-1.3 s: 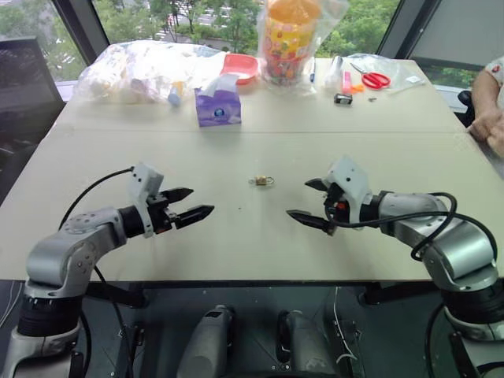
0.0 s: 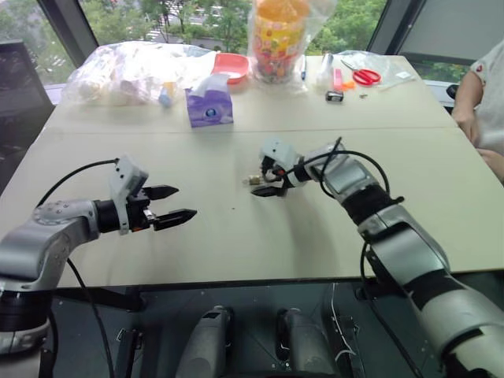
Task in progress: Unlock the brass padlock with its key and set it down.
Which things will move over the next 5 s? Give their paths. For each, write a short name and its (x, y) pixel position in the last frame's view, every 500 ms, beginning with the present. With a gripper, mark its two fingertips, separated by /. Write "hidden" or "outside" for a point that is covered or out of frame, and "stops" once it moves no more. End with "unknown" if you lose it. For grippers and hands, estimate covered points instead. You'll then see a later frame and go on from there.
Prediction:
brass padlock: (257, 180) (255, 176) (249, 164) (243, 150) (245, 150) (249, 155) (249, 157) (247, 155) stops
small silver key: (247, 181) (244, 177) (238, 163) (230, 149) (232, 150) (236, 155) hidden hidden hidden hidden hidden
left gripper: (197, 212)/(179, 190) (202, 200)/(183, 182) (212, 176)/(198, 163) (230, 152)/(224, 146) (235, 150)/(232, 147) (239, 155)/(237, 153) (242, 158)/(240, 155) (244, 156)/(240, 152) (245, 155)/(240, 149) stops
right gripper: (250, 192)/(261, 169) (250, 183)/(257, 169) (245, 169)/(248, 158) (239, 157)/(240, 142) (242, 157)/(243, 142) (245, 161)/(247, 147) (246, 164)/(247, 150) (243, 162)/(245, 148) (241, 160)/(242, 145) (244, 157)/(253, 136) (252, 152)/(271, 122)

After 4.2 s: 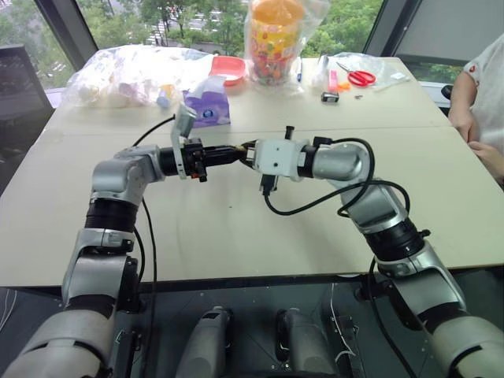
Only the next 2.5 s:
brass padlock: (244, 153) (246, 153) (248, 153) (251, 157) (267, 174) (279, 188)
left gripper: (246, 154)/(240, 148) (247, 154)/(242, 148) (249, 154)/(243, 148) (252, 157)/(246, 151) (269, 172)/(265, 168) (281, 187)/(278, 183)
right gripper: (240, 160)/(242, 145) (247, 155)/(260, 131) (254, 150)/(279, 117) (262, 165)/(285, 134) (295, 199)/(317, 176) (295, 208)/(313, 186)

